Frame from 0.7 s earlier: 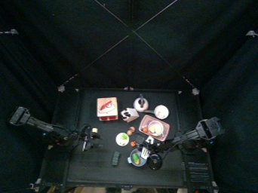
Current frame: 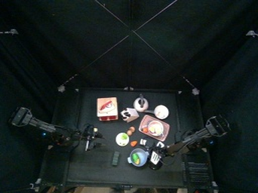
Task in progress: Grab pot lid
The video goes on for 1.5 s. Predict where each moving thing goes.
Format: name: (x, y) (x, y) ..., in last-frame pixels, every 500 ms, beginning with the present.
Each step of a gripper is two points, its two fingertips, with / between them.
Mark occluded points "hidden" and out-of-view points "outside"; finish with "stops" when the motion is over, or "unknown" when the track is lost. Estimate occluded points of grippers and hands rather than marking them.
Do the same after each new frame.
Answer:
right gripper: (146, 152)/(148, 146) (150, 166)/(151, 158) stops

